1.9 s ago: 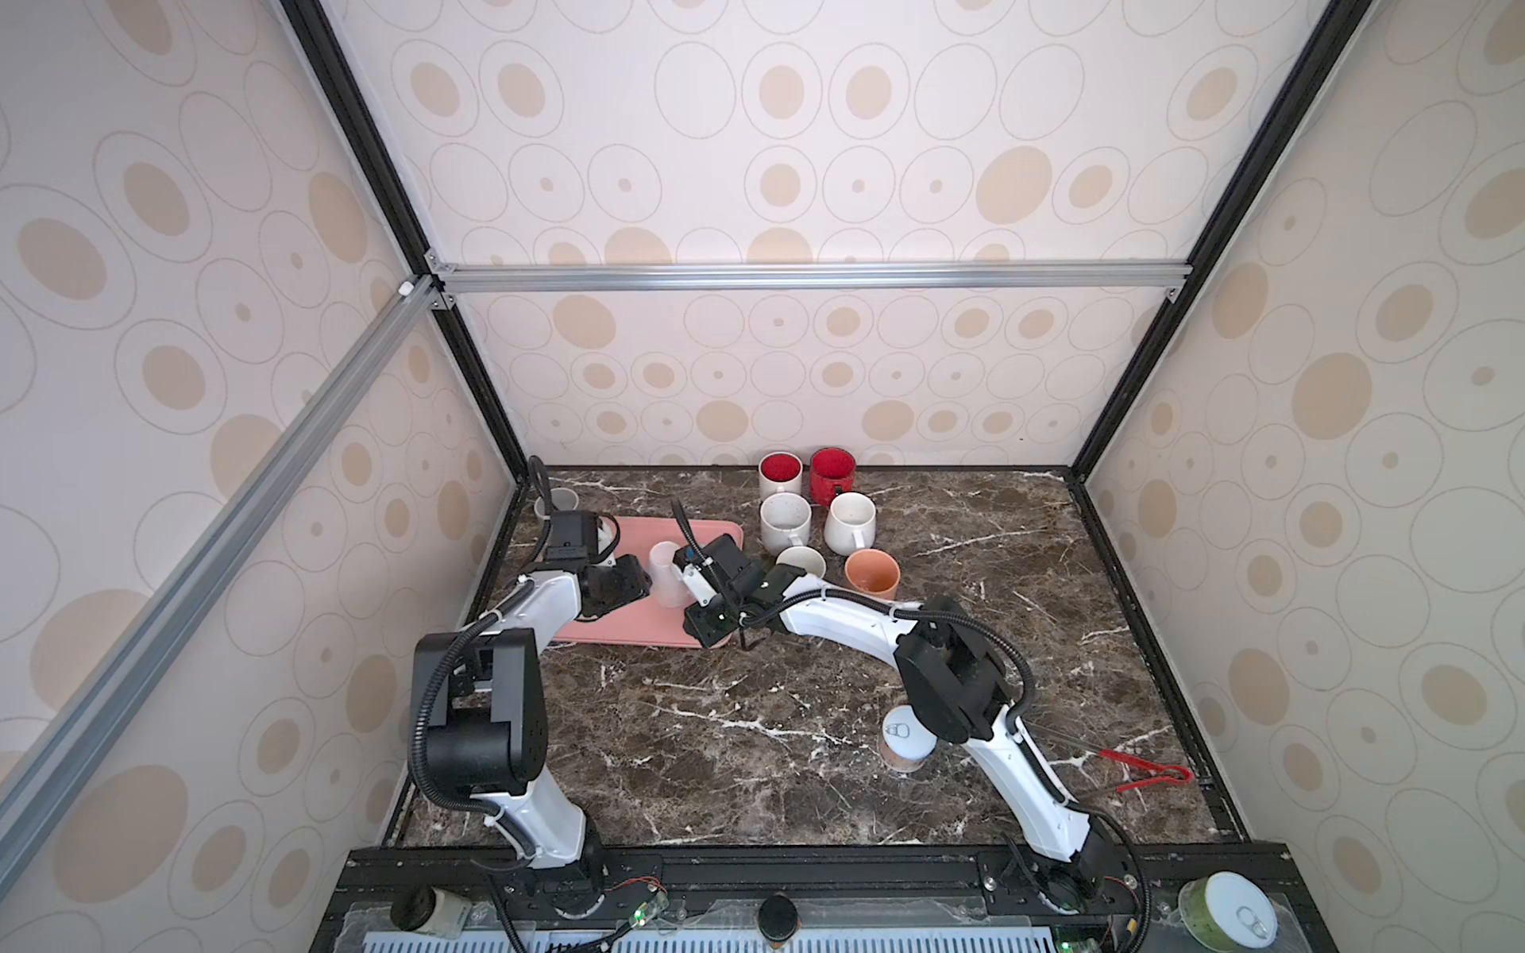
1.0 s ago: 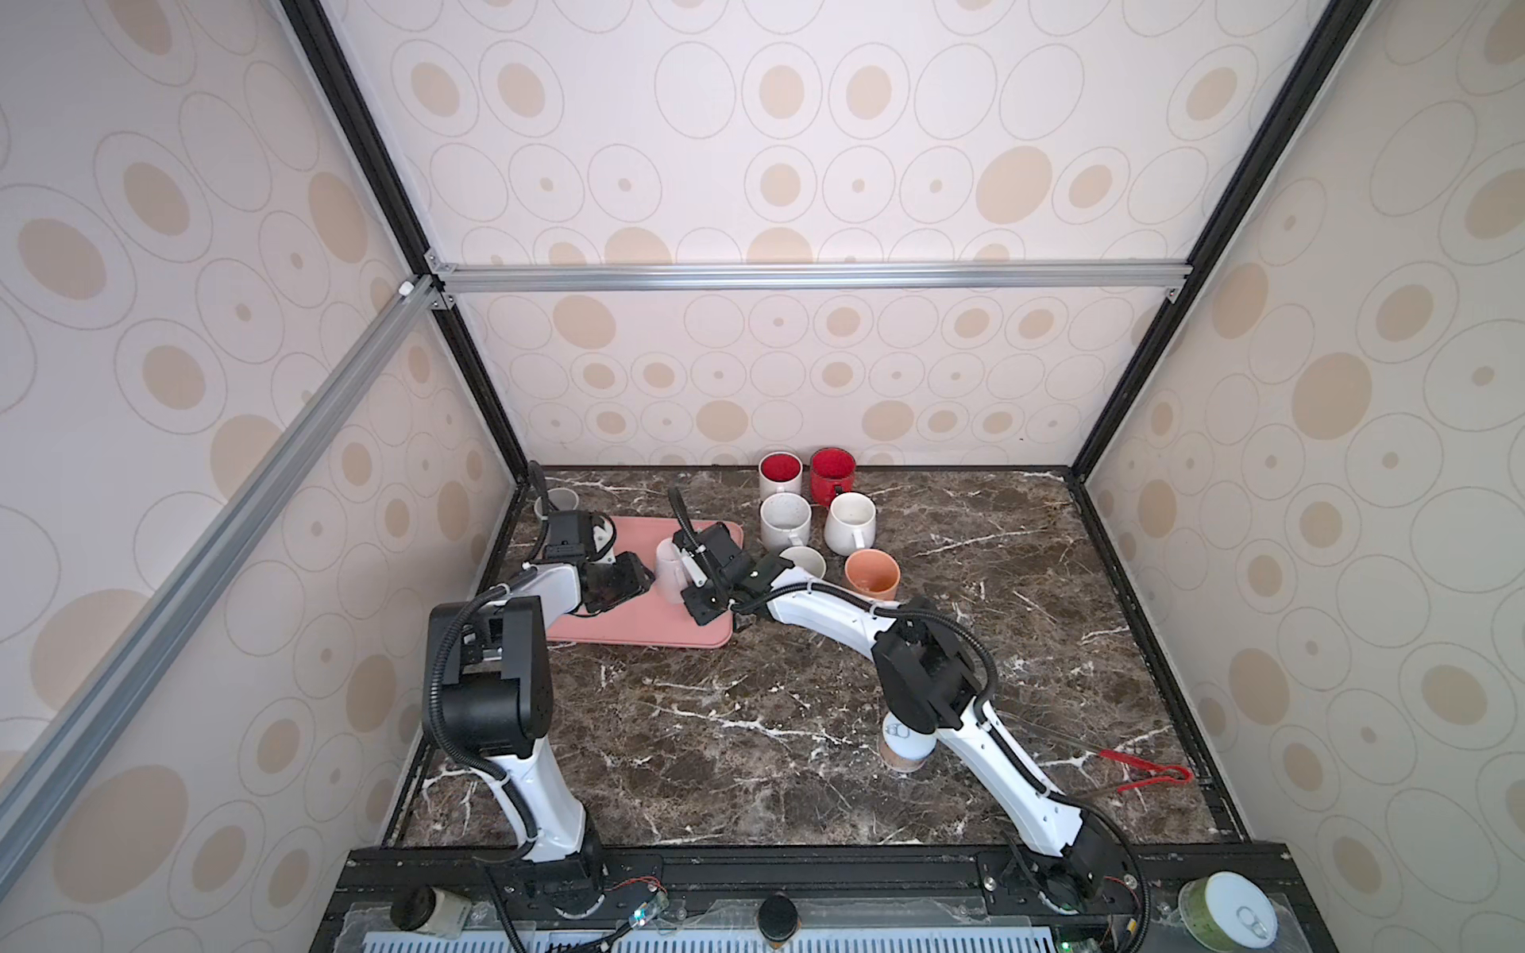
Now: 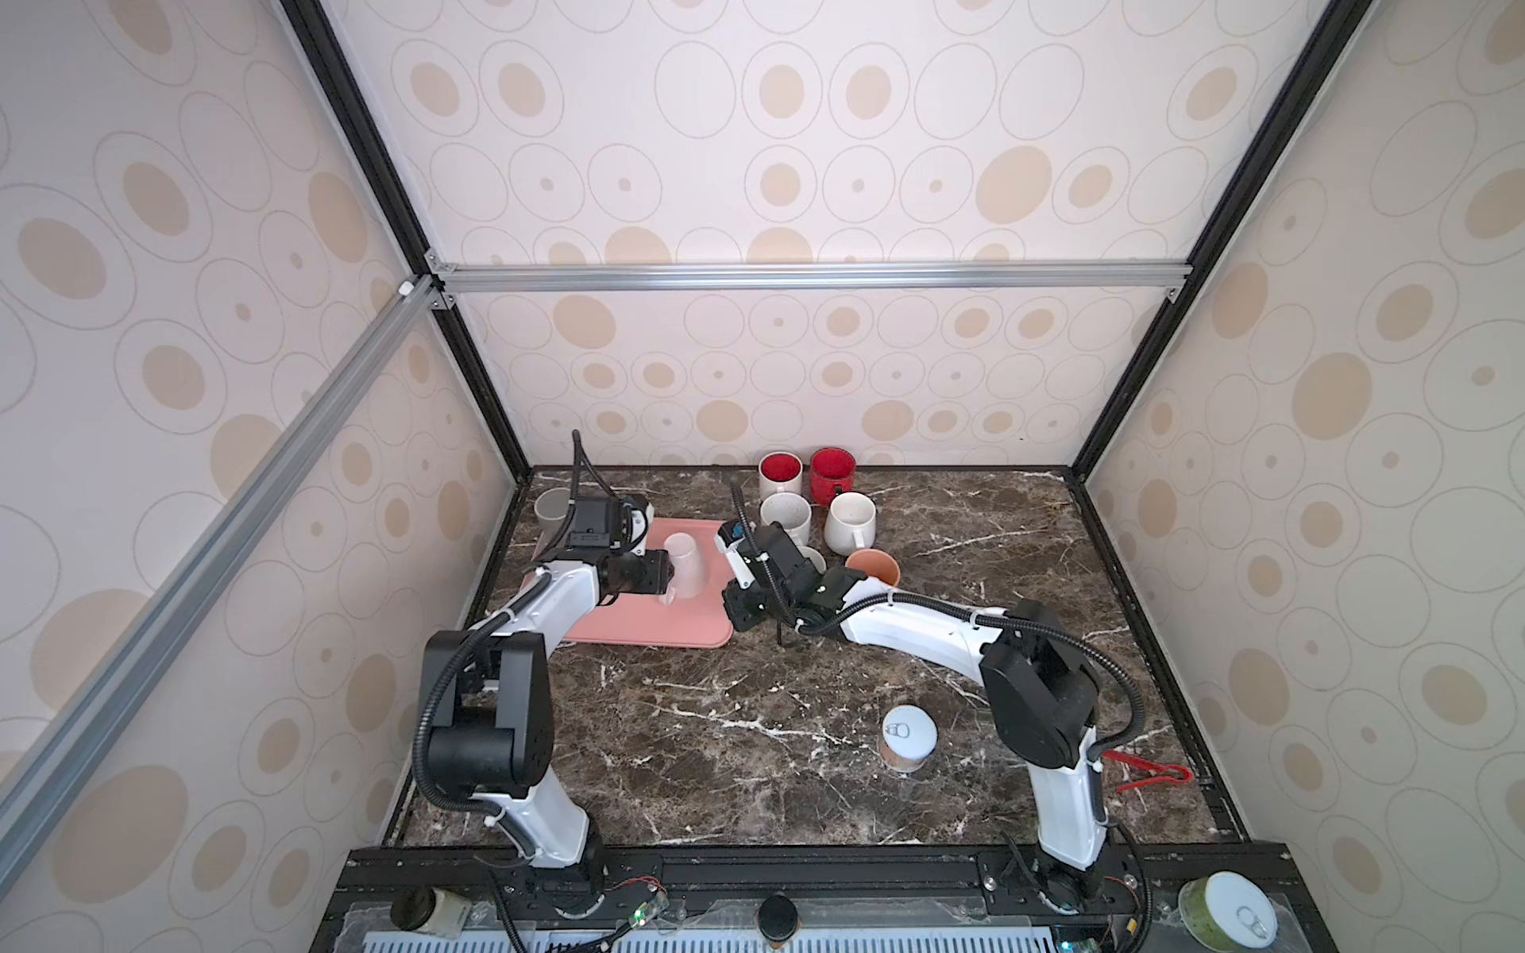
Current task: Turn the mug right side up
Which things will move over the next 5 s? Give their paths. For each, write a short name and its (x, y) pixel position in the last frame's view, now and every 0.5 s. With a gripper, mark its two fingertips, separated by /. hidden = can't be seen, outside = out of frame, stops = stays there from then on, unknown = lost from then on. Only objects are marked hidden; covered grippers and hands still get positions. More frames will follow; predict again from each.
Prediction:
pale pink mug: (682, 565) (679, 561) (677, 562) (674, 565) (671, 567) (670, 567) (664, 566) (666, 551) (678, 532) (670, 529) (671, 498)
robot's left gripper: (644, 570)/(673, 572) (660, 576)/(681, 578) (667, 572)/(673, 572) (656, 592)/(677, 593) (655, 599)/(674, 600) (652, 593)/(672, 594) (657, 591)/(664, 591) (659, 591)/(666, 592) (684, 547)/(691, 547) (668, 575)/(674, 574) (681, 522)/(686, 522)
robot's right gripper: (723, 590)/(726, 588) (742, 607)/(745, 605) (744, 607)/(747, 605) (742, 603)/(746, 601) (744, 607)/(748, 605) (744, 606)/(748, 605) (744, 606)/(748, 605) (742, 604)/(748, 601) (751, 561)/(762, 558) (740, 562)/(753, 560) (736, 557)/(751, 556)

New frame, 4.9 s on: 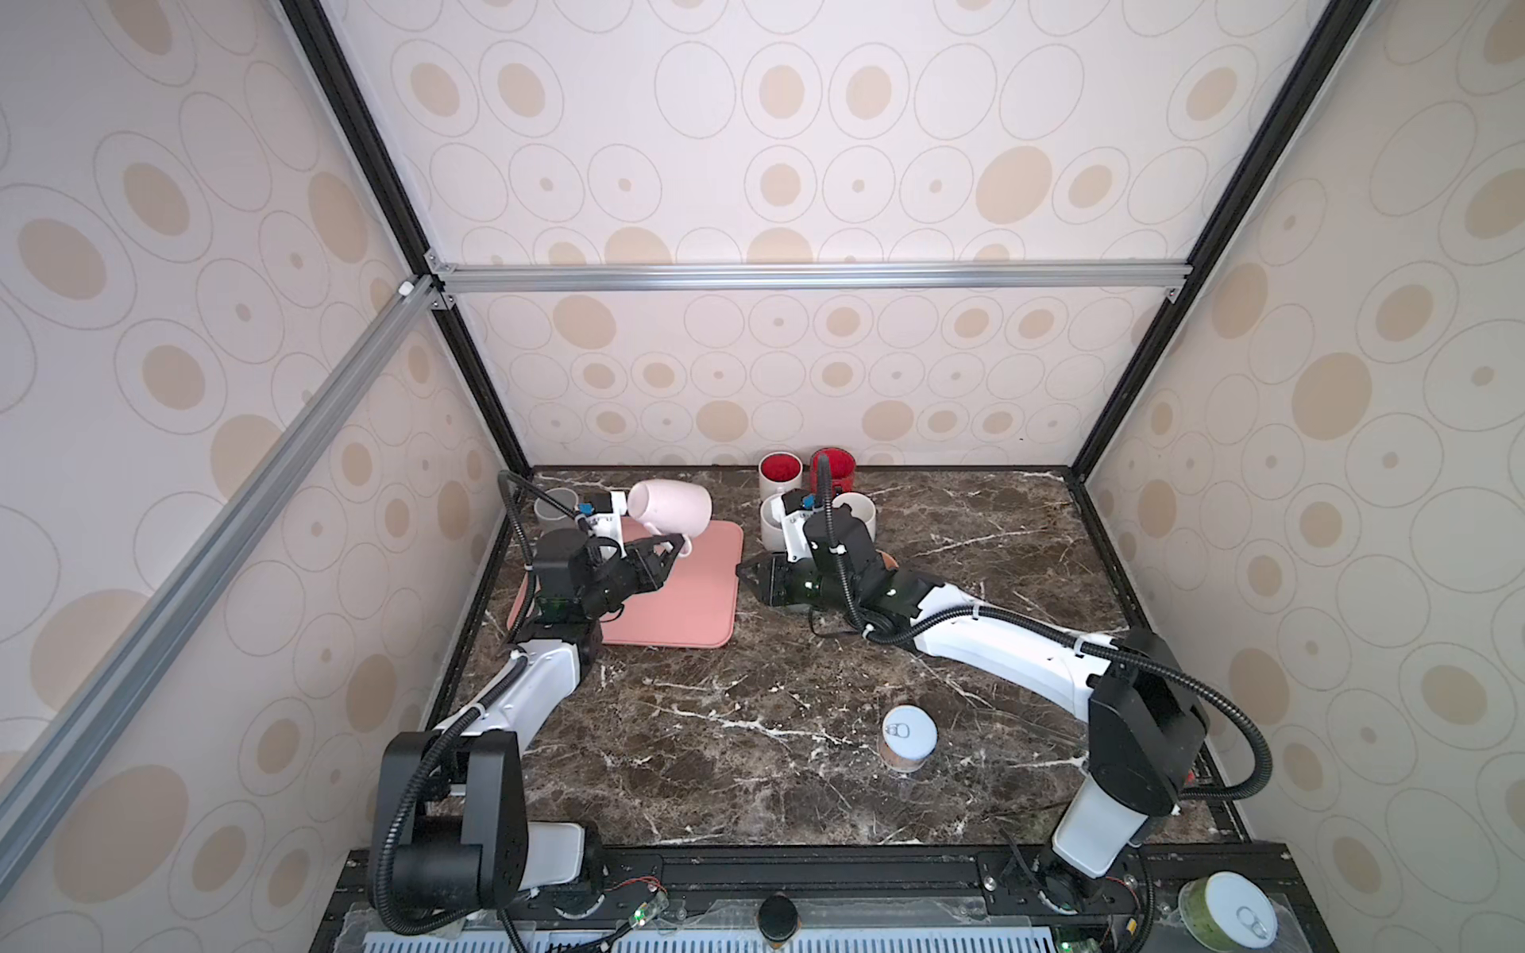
pale pink mug: (670, 510) (677, 450) (675, 444) (679, 443) (684, 443) (708, 467) (771, 477) (874, 562) (888, 624) (888, 637) (885, 638)
robot's left gripper: (678, 540)/(683, 539) (689, 489)/(690, 490) (690, 485)/(689, 486) (694, 484)/(692, 485) (700, 484)/(698, 485) (711, 502)/(709, 509) (710, 508)/(710, 517) (704, 522)/(713, 527) (696, 538)/(710, 541) (671, 540)/(695, 540) (597, 528)/(643, 522)
robot's right gripper: (738, 564)/(752, 563) (721, 517)/(733, 515) (703, 489)/(709, 487) (697, 492)/(700, 491) (702, 493)/(704, 493) (729, 511)/(731, 510) (783, 512)/(786, 512) (887, 604)/(893, 603) (901, 673)/(908, 671) (900, 666)/(907, 665) (883, 663)/(904, 657)

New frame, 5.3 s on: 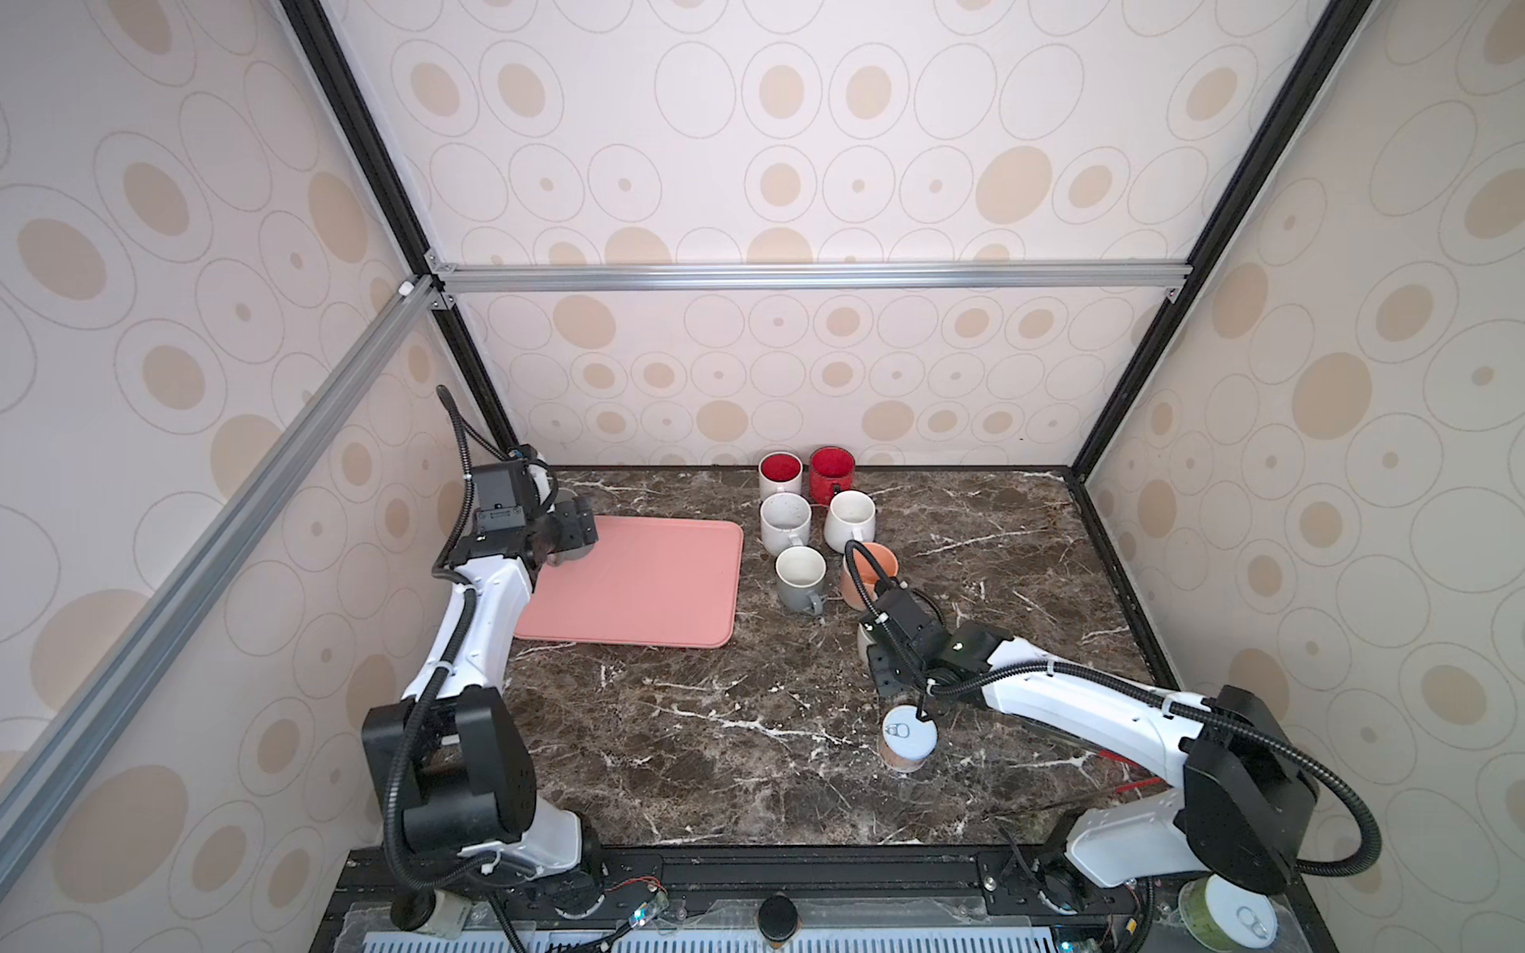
tall gray mug: (562, 524) (562, 524) (565, 522) (584, 531) (603, 541) (669, 564) (685, 536) (700, 466) (707, 435) (698, 424) (699, 425)
robot's left gripper: (539, 525)/(589, 514) (523, 543)/(566, 537) (535, 540)/(565, 539) (556, 543)/(565, 543) (602, 564)/(609, 564) (668, 596)/(675, 597) (675, 575)/(683, 576) (701, 496)/(707, 498) (709, 474)/(711, 479) stops
robot's right gripper: (877, 659)/(905, 652) (875, 647)/(904, 641) (869, 629)/(897, 623) (859, 621)/(887, 616) (851, 622)/(877, 615) (828, 628)/(852, 621) (805, 615)/(829, 610) (798, 548)/(818, 544) (759, 511)/(770, 500) (730, 491)/(736, 480) (725, 481)/(728, 472)

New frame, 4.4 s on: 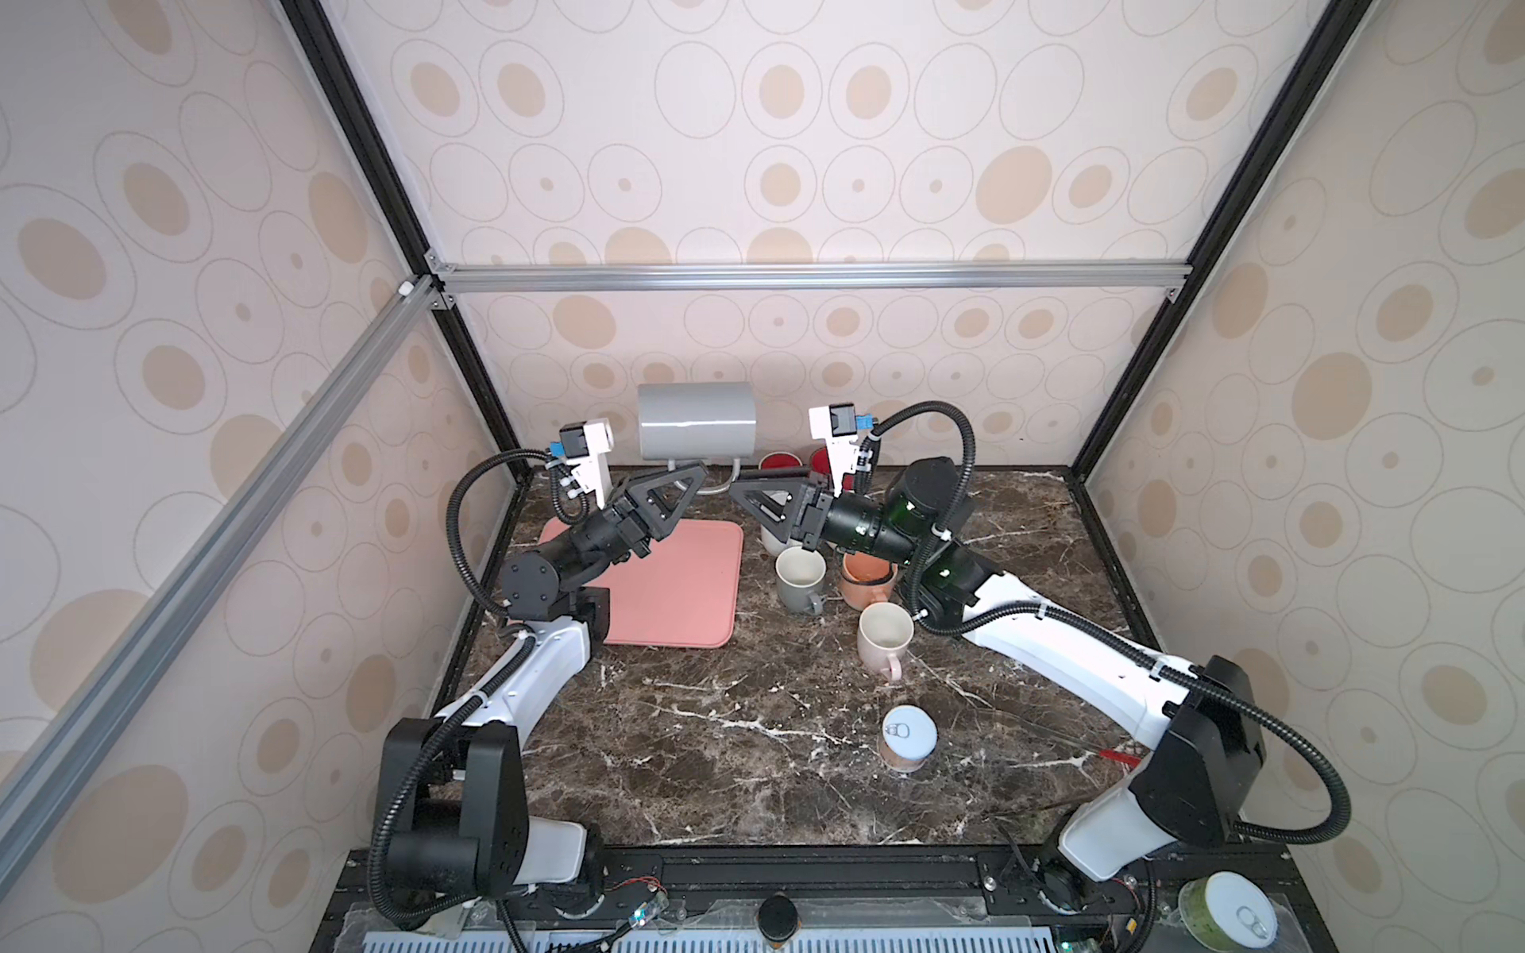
tall gray mug: (698, 424) (699, 425) (700, 426) (726, 464) (768, 528) (810, 591) (820, 639) stops
robot's left gripper: (706, 468)/(705, 471) (706, 466)/(705, 470) (705, 469)/(704, 473) (709, 484)/(708, 501) (691, 497)/(707, 514) (663, 539)/(690, 545) (653, 547)/(682, 551) (651, 551)/(682, 556) (637, 541)/(675, 546) (572, 507)/(639, 509) (541, 566)/(605, 558)
robot's right gripper: (733, 494)/(739, 482) (727, 486)/(732, 476) (717, 476)/(718, 474) (729, 491)/(730, 489) (795, 508)/(799, 507) (829, 624)/(835, 622) (827, 653)/(833, 651) (822, 666)/(828, 663) (806, 650)/(833, 641) (887, 576)/(931, 570) (1007, 587)/(1072, 605)

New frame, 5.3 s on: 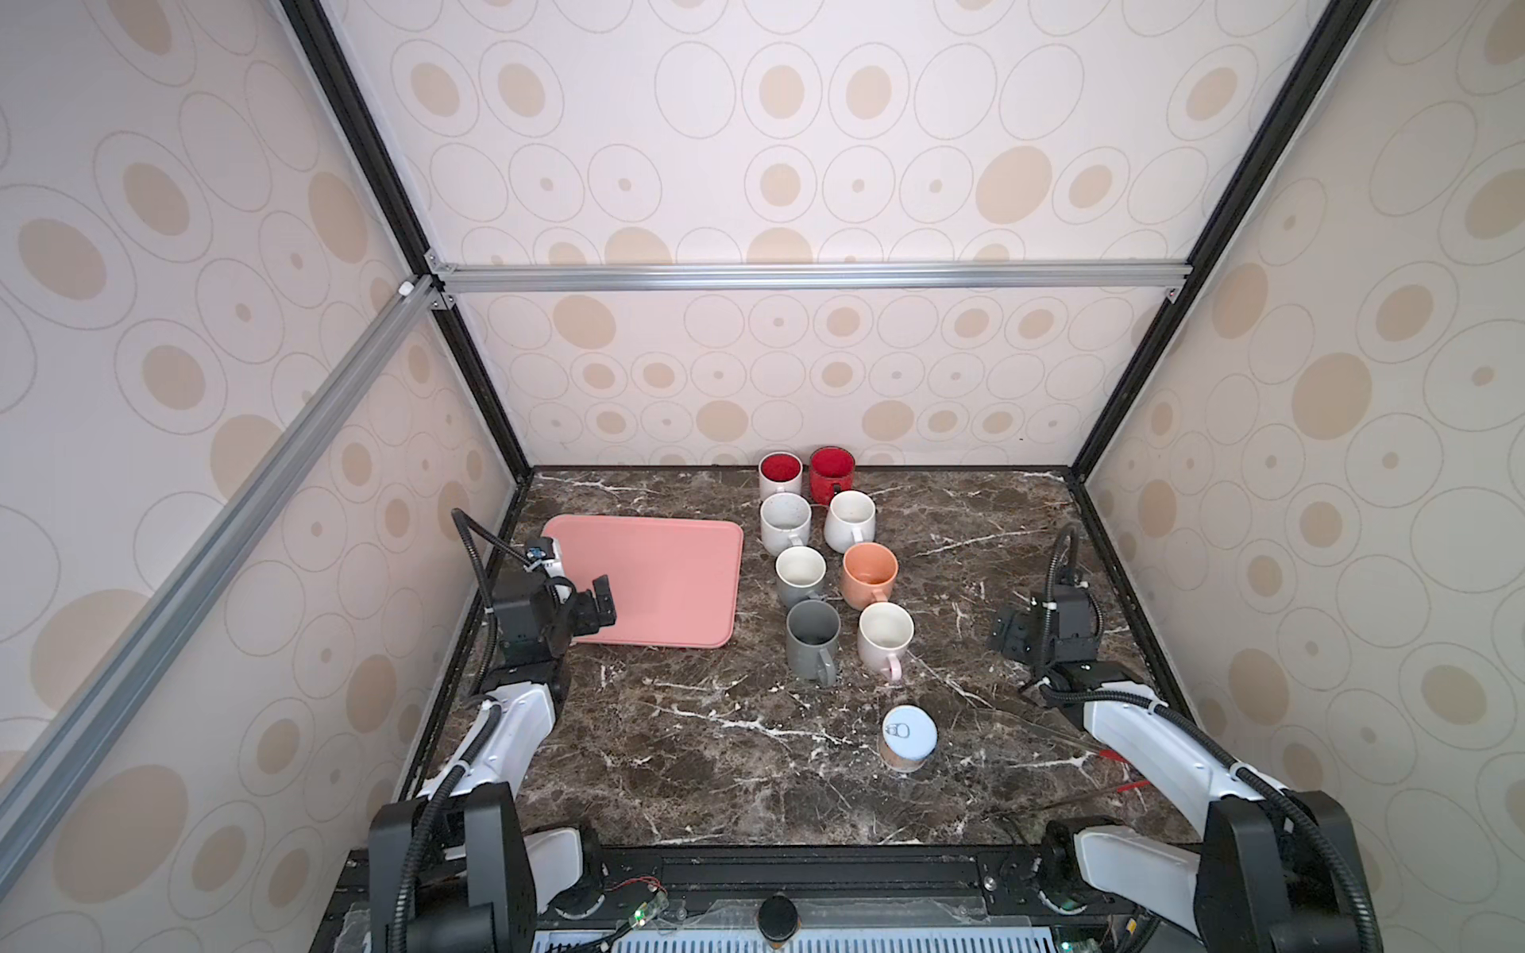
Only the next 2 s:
robot's left gripper: (544, 589)/(605, 580) (553, 611)/(612, 602) (560, 595)/(619, 588) (578, 593)/(639, 591) (576, 593)/(636, 590)
robot's right gripper: (1012, 616)/(1074, 636) (994, 610)/(1054, 623) (989, 596)/(1050, 604) (978, 604)/(1037, 608) (982, 591)/(1042, 595)

